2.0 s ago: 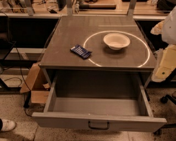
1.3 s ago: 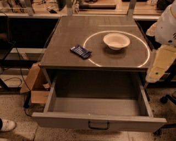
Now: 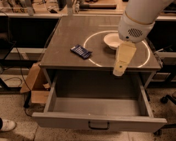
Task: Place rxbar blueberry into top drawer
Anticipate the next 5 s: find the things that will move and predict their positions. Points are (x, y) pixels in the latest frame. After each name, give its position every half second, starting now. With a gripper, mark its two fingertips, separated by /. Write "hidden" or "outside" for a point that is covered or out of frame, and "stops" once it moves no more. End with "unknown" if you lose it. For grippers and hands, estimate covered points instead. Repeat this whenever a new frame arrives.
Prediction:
robot gripper: (118, 74)/(121, 35) (113, 70)/(117, 35) (108, 68)/(114, 35) (103, 67)/(112, 35) (98, 63)/(111, 35) (92, 61)/(107, 35) (84, 57)/(103, 36) (79, 55)/(99, 36) (78, 56)/(99, 37) (75, 57)/(96, 40) (71, 57)/(93, 42)

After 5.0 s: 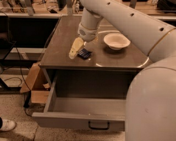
blue rxbar snack bar: (81, 51) (81, 51) (81, 51) (80, 52) (80, 53) (79, 54) (79, 54) (83, 54) (88, 55) (94, 59) (102, 69)
robot gripper: (71, 57)/(93, 42) (69, 58)/(90, 45) (70, 58)/(88, 47) (75, 56)/(84, 48) (76, 56)/(83, 49) (75, 56)/(82, 49) (75, 56)/(82, 50) (79, 57)/(86, 50) (84, 59)/(91, 51) (89, 63)/(96, 56) (97, 74)/(104, 66)

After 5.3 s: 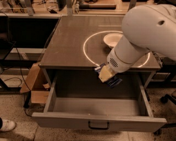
blue rxbar snack bar: (108, 75) (104, 82) (101, 89) (101, 92) (101, 94) (102, 95) (100, 97) (99, 99) (97, 101) stops
robot gripper: (102, 81)/(109, 72) (99, 87)/(106, 79) (96, 94)/(103, 86) (96, 96)/(103, 89) (96, 98)/(103, 91) (96, 99)/(103, 92) (95, 100)/(102, 94) (94, 102)/(101, 96) (93, 104)/(100, 97) stops

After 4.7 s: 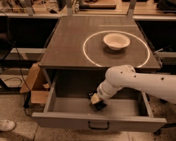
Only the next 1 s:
robot gripper: (93, 104)/(100, 97) (91, 104)/(101, 97) (85, 105)/(105, 96)

